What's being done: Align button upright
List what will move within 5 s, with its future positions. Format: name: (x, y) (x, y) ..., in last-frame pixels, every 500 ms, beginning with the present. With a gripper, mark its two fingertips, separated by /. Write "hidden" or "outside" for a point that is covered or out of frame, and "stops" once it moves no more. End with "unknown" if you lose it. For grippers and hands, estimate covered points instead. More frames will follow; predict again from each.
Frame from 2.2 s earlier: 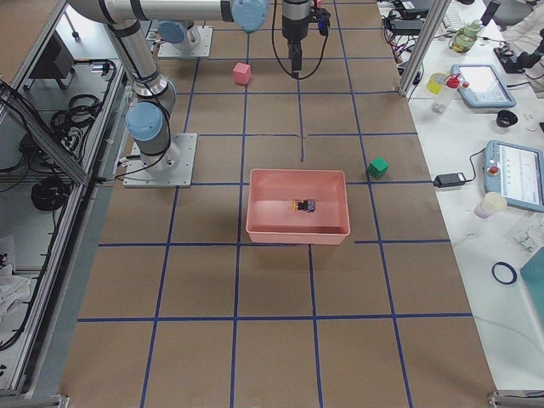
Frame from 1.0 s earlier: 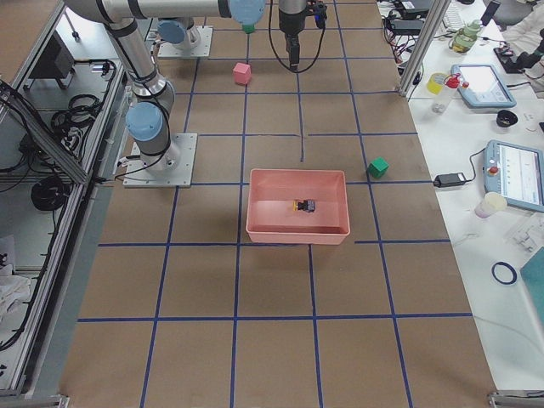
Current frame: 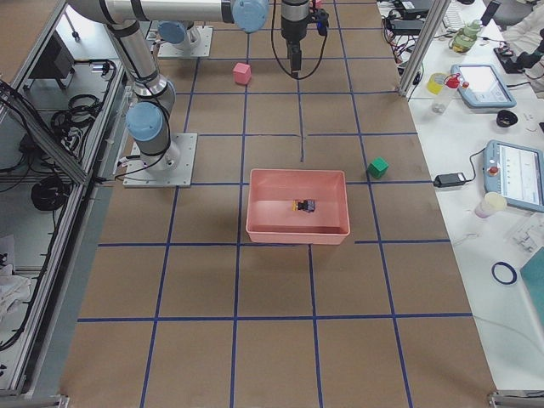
yellow-capped black push button: (304, 206) (304, 206) (304, 206) (304, 206) (304, 206) (304, 206) (304, 206) (307, 204) (310, 201) (320, 185) (327, 160)
robot's right gripper: (291, 59)/(294, 76) (301, 95)/(302, 113) (312, 141)/(310, 162) (309, 171)/(306, 192) (303, 188)/(299, 208) (300, 195)/(295, 215) (297, 200)/(292, 220) (295, 206)/(291, 218) (301, 207)/(300, 208) (311, 191)/(311, 192) (318, 179)/(318, 181)

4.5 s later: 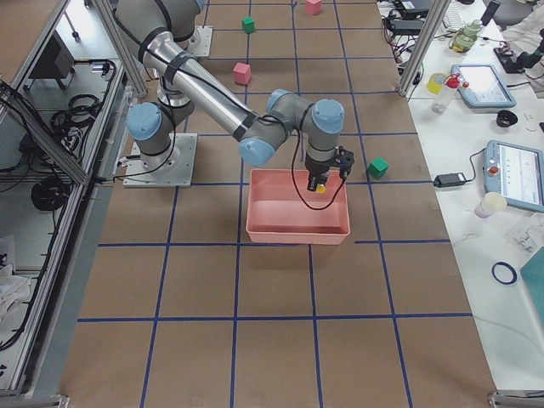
yellow-capped black push button: (321, 184) (328, 159) (334, 133) (334, 113) (332, 94) (329, 85) (325, 83) (321, 83) (316, 84) (311, 86) (310, 86)
robot's left gripper: outside outside outside outside outside outside outside outside outside outside/(302, 5) (297, 6)/(298, 18)
robot's right gripper: (312, 190)/(312, 191) (319, 178)/(319, 179) (326, 142)/(325, 143) (324, 109)/(324, 109) (321, 91)/(320, 92) (317, 86)/(316, 86) (315, 82)/(314, 82) (312, 81)/(311, 81) (304, 83)/(303, 83) (306, 81)/(297, 82) (313, 75)/(297, 80)

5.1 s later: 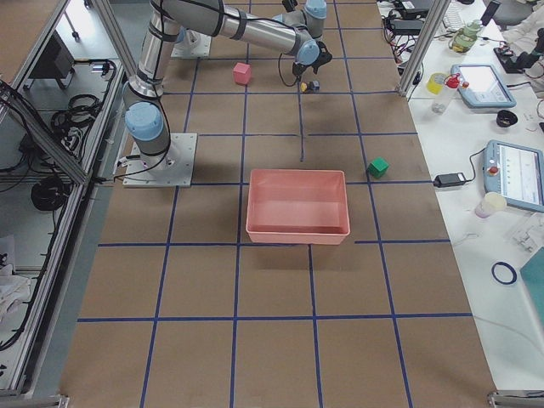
yellow-capped black push button: (310, 86) (310, 86) (310, 86) (310, 86) (310, 86) (310, 86) (310, 86) (312, 84) (314, 81) (316, 78) (315, 72)
robot's left gripper: (295, 9)/(296, 20) (284, 25)/(285, 36) (281, 39)/(280, 51) (276, 58)/(273, 70) (285, 66)/(281, 78) (297, 72)/(295, 84) (304, 79)/(304, 90) (304, 83)/(305, 93) (306, 85)/(307, 90) (312, 77)/(311, 83) (310, 69)/(309, 74)
robot's right gripper: (314, 74)/(299, 81) (313, 77)/(308, 90) (307, 78)/(309, 92) (296, 63)/(301, 78) (295, 53)/(302, 68) (301, 53)/(306, 71) (298, 55)/(303, 72) (294, 55)/(297, 72) stops

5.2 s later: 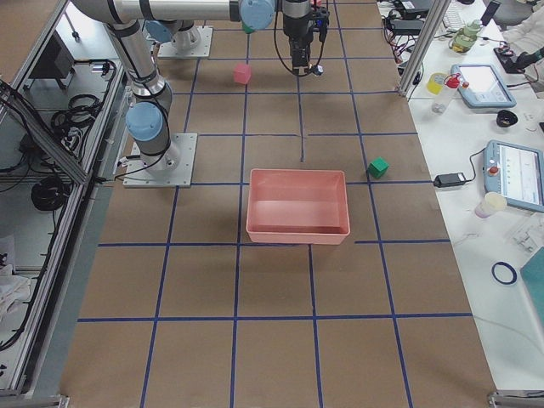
yellow-capped black push button: (314, 70) (311, 74) (306, 79) (302, 84) (299, 86) stops
robot's left gripper: (308, 67)/(307, 72) (304, 71)/(305, 74) (301, 78)/(304, 81) (297, 81)/(301, 84) (294, 83)/(298, 86) (292, 83)/(296, 86) (295, 71)/(301, 78) (297, 36)/(298, 45) (286, 5)/(284, 15) outside outside

